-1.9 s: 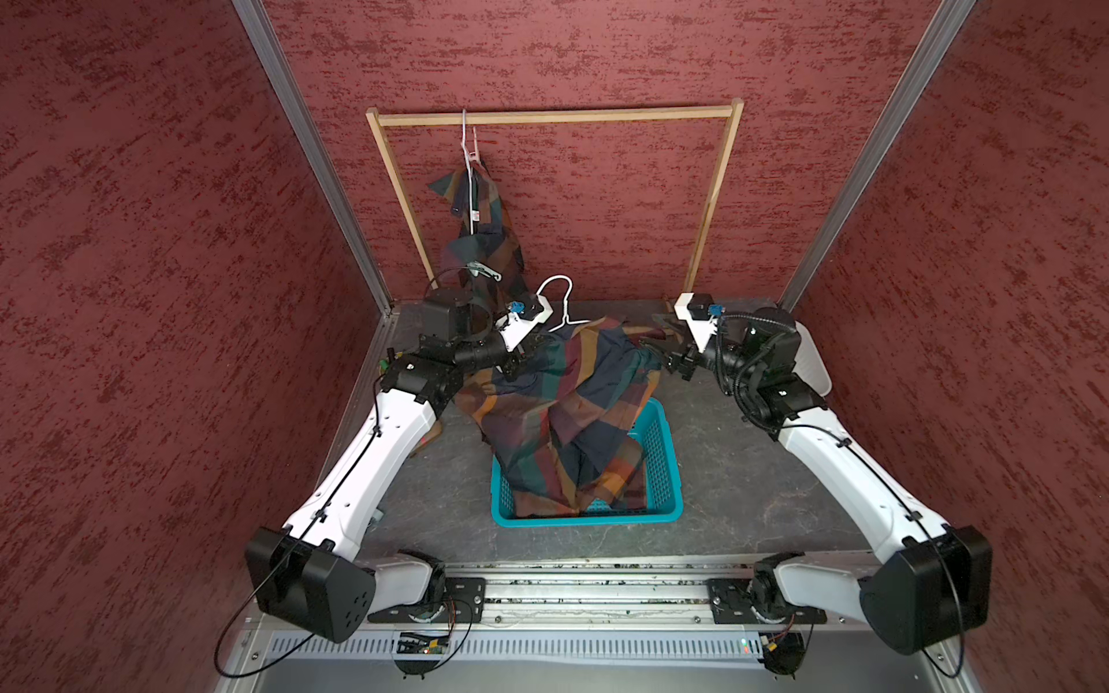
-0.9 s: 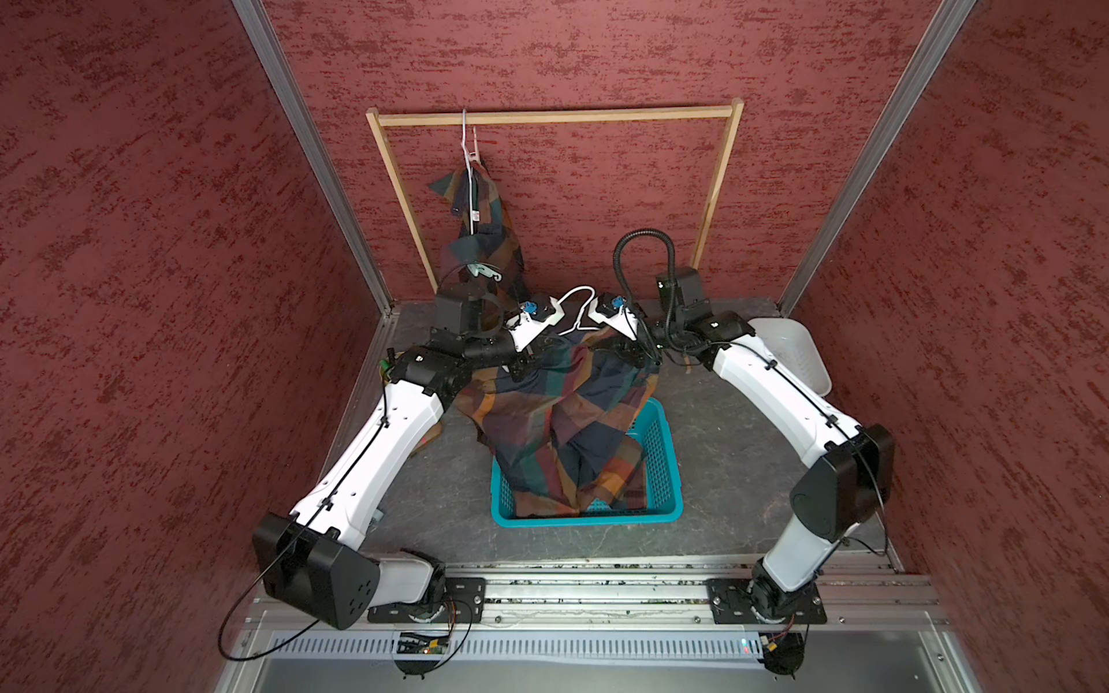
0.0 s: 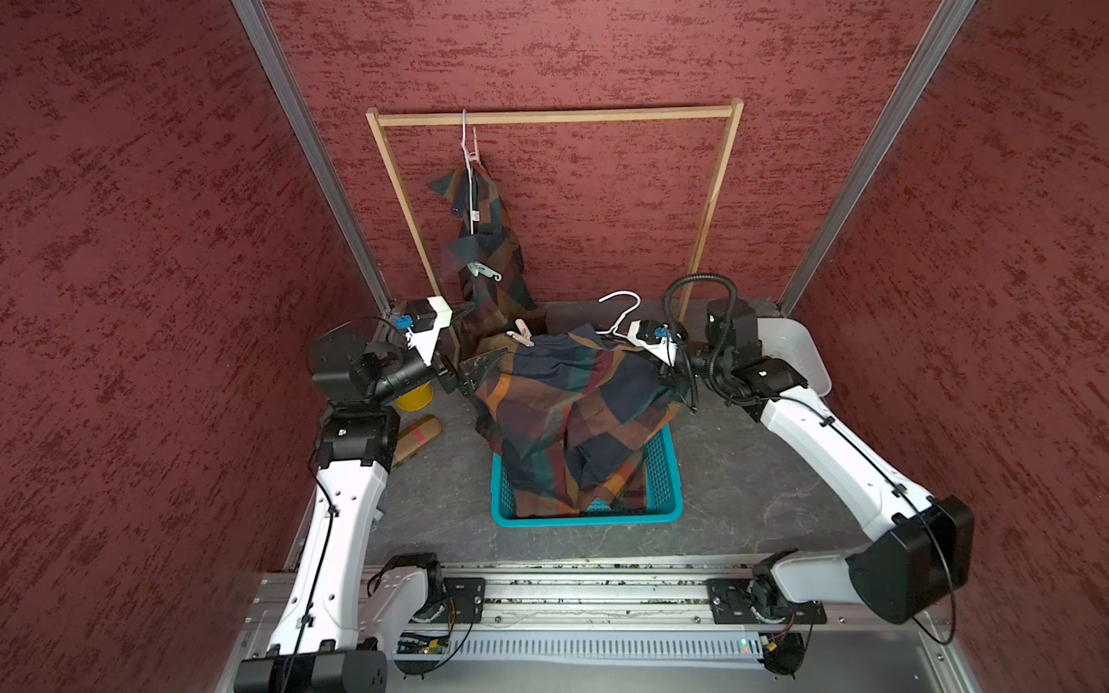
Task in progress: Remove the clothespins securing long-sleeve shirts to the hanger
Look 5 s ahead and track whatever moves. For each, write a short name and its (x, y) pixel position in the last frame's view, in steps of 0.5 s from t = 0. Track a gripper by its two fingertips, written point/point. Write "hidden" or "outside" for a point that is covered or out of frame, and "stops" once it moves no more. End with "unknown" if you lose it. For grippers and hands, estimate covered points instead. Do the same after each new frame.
plaid long-sleeve shirt: (575, 414) (575, 418) (570, 418) (566, 419) (565, 420) (565, 424) (566, 431) (570, 437) stops
white wire hanger: (594, 341) (594, 345) (592, 347) (589, 348) (587, 349) (586, 355) (587, 371) (586, 387) stops
pale pink clothespin: (522, 334) (518, 341) (516, 344) (513, 343) (514, 343) (517, 341) (532, 337) (560, 333) (576, 323) (579, 314) (579, 312)
robot's left gripper: (474, 305)/(505, 348) (489, 313)/(510, 352) (506, 316)/(520, 351) (516, 319)/(525, 347) (520, 328)/(525, 343) (523, 331)/(525, 336) (546, 329)/(548, 336) (570, 319)/(573, 325) (585, 312)/(590, 317) (584, 301)/(589, 306) (584, 301)/(590, 305)
robot's right gripper: (623, 351)/(624, 349) (622, 353)/(622, 352) (619, 356)/(619, 355) (615, 359)/(615, 358) (612, 358)/(612, 357) (609, 356)/(609, 355) (612, 413)/(612, 412) (632, 403)/(646, 391) (610, 354)/(628, 337) (580, 339)/(596, 321) (567, 329)/(581, 314)

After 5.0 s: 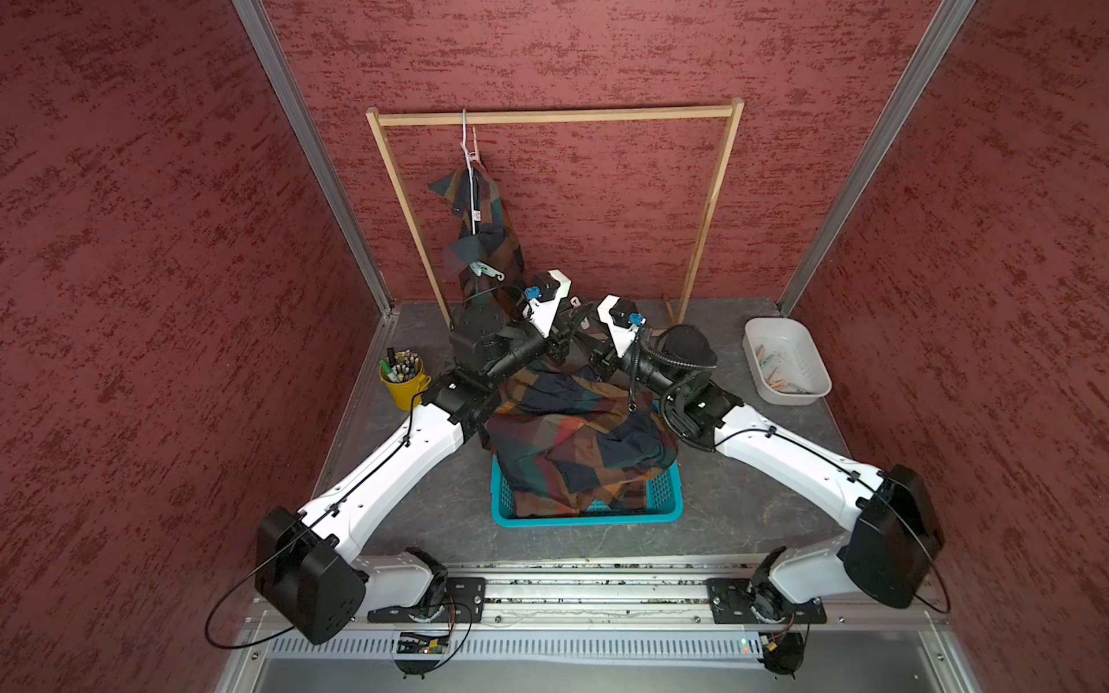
pale pink clothespin: (579, 312) (579, 310) (579, 314) (617, 300) (773, 312) (782, 360) (778, 372) (775, 372) hidden hidden (775, 372)
robot's left gripper: (584, 301)/(590, 305) (585, 300)/(590, 305) (562, 285)/(594, 312) (505, 269)/(549, 301) (500, 281)/(543, 309) (524, 308)/(558, 338) (550, 323)/(575, 355) (587, 338)/(602, 375) (612, 364)/(621, 394) (612, 406)/(612, 406) (600, 454)/(600, 455)
robot's right gripper: (567, 329)/(581, 314) (569, 320)/(575, 314) (569, 321)/(574, 316) (609, 307)/(615, 304) (756, 320)/(762, 322) (780, 345)/(784, 348) (774, 352)/(785, 360) (758, 324)/(772, 331) (704, 321)/(719, 323) (684, 322)/(697, 321) (640, 353)/(651, 351)

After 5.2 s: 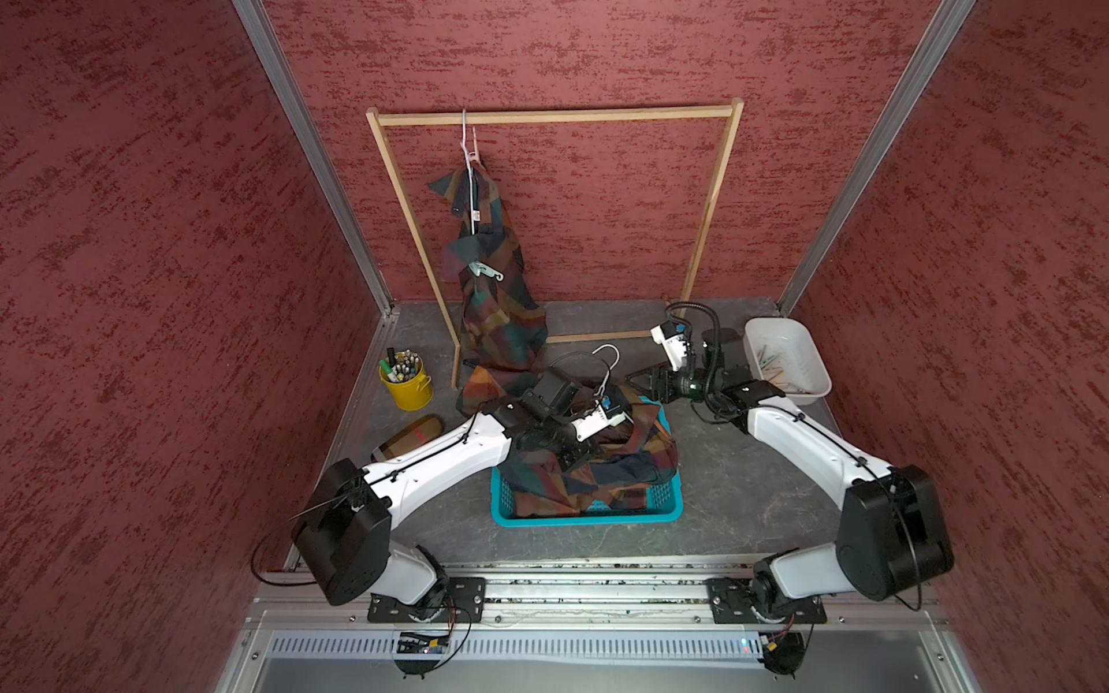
plaid long-sleeve shirt: (575, 444) (575, 444) (575, 444) (575, 444) (575, 443) (575, 442) (580, 436) (586, 432) (589, 433) (593, 437) (598, 435)
white wire hanger: (591, 392) (591, 395) (591, 396) (591, 393) (590, 389) (589, 385) (601, 365) (614, 362) (618, 371) (620, 379) (626, 375)
robot's left gripper: (600, 453)/(601, 453) (600, 447)/(601, 448) (599, 445)/(599, 445) (595, 447)/(595, 448) (593, 448)/(594, 449) (593, 445)/(594, 446) (580, 386)/(606, 424) (533, 319)/(566, 362) (519, 324)/(551, 362) (531, 350)/(549, 379) (524, 354)/(545, 382)
robot's right gripper: (625, 379)/(636, 376) (604, 415)/(615, 411) (602, 412)/(605, 411) (604, 401)/(606, 401) (597, 395)/(607, 393) (592, 383)/(595, 383) (608, 355)/(610, 355) (628, 349)/(629, 347) (625, 372)/(625, 370) (629, 370)/(629, 368) (638, 363)/(638, 361)

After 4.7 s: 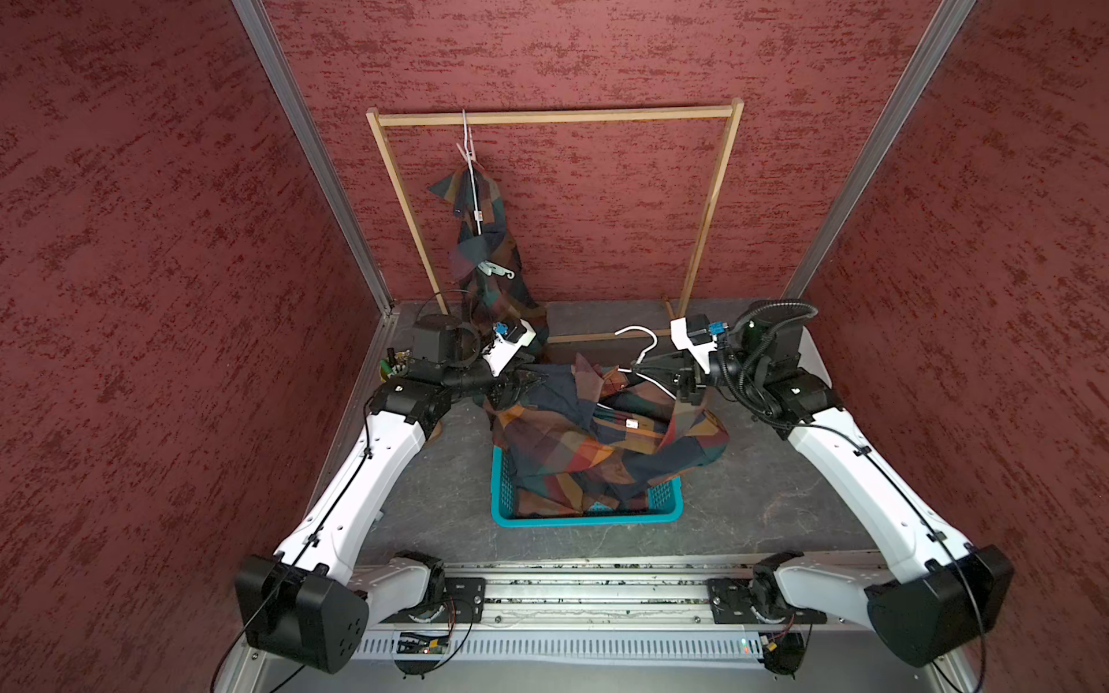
white wire hanger: (624, 376) (627, 375) (631, 373) (633, 373) (632, 376) (628, 376) (621, 380) (608, 391) (599, 395) (594, 380) (587, 361)
robot's left gripper: (533, 360)/(545, 378) (524, 359)/(531, 368) (519, 357)/(519, 357) (497, 351)/(497, 352) (492, 363)/(492, 363) (560, 405)/(561, 405) (494, 334)/(524, 363) (500, 314)/(517, 346) (510, 328)/(519, 356) (520, 348)/(520, 349) (510, 339)/(511, 340)
robot's right gripper: (633, 366)/(633, 364) (639, 364)/(639, 362) (651, 366)/(651, 364) (667, 370)/(667, 368) (672, 370)/(672, 367) (670, 360)/(670, 358) (656, 361)/(656, 358) (640, 373)/(640, 371) (633, 378)/(632, 375) (631, 366)/(631, 364) (630, 365)/(626, 348)

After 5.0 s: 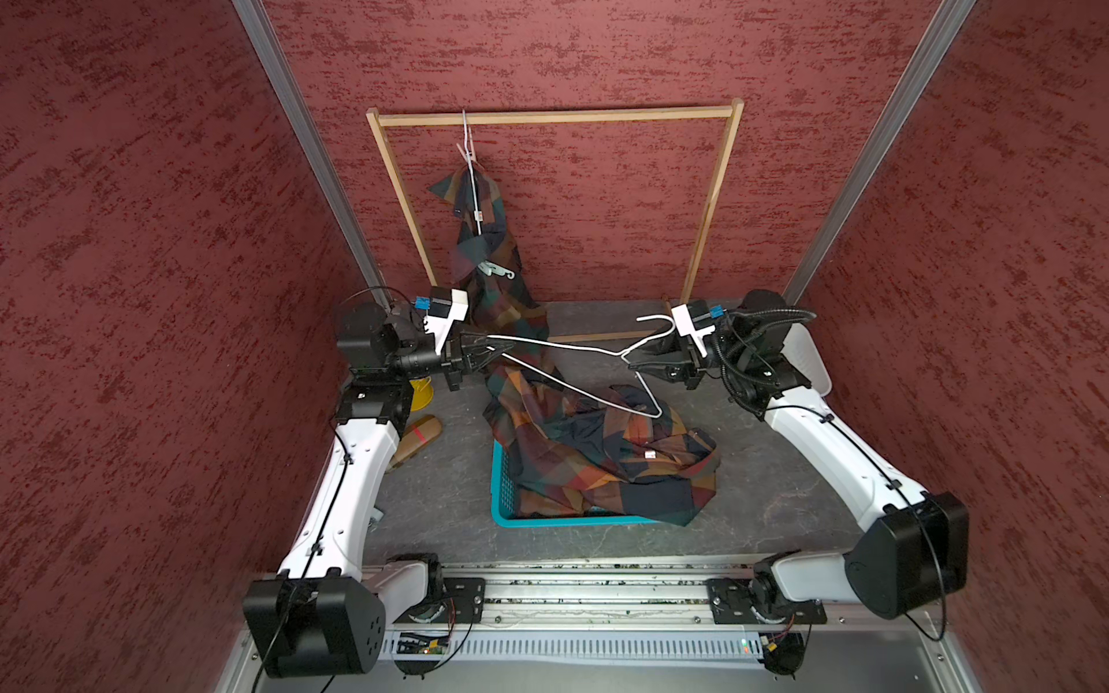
white wire hanger: (587, 364) (580, 327) (580, 326) (580, 322) (582, 314) (615, 284) (649, 210) (654, 187) (647, 189) (652, 184) (666, 192)
robot's left gripper: (512, 340)/(512, 341) (502, 329)/(502, 330) (501, 329)/(502, 330) (502, 328)/(502, 329) (499, 318)/(501, 326) (473, 287)/(498, 328) (448, 274)/(488, 305) (456, 279)/(496, 310) (460, 282)/(500, 312) stops
robot's right gripper: (629, 364)/(626, 350) (657, 370)/(656, 346) (654, 363)/(654, 342) (638, 355)/(637, 336) (639, 346)/(639, 345) (665, 335)/(666, 334) (691, 274)/(692, 274) (679, 262)/(679, 262) (682, 243)/(682, 242) (672, 254)/(673, 254) (673, 283)/(692, 279)

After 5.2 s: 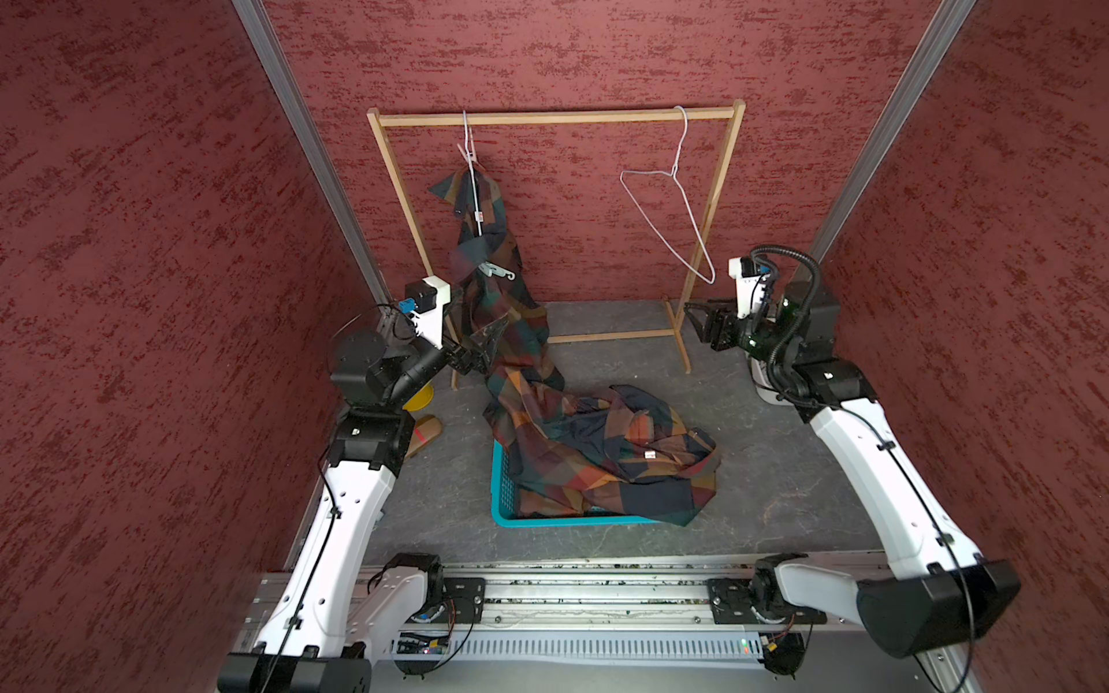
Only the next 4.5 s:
plaid long-sleeve shirt: (596, 449) (596, 449) (596, 449) (591, 449) (576, 450) (573, 452) (571, 453) (569, 454) (568, 454) (578, 457)
robot's left gripper: (463, 290)/(506, 317) (476, 300)/(519, 326) (480, 303)/(522, 329) (479, 305)/(521, 332) (465, 301)/(511, 323) (448, 287)/(498, 303) (437, 289)/(488, 300) (395, 285)/(454, 289) (389, 285)/(447, 286) (417, 273)/(470, 278)
robot's right gripper: (686, 306)/(709, 302) (704, 409)/(727, 414) (695, 442)/(716, 450) (685, 438)/(686, 438) (591, 426)/(591, 426) (586, 459)/(591, 458) (558, 403)/(574, 396) (511, 401)/(528, 392) (511, 400)/(511, 400) (565, 422)/(565, 422)

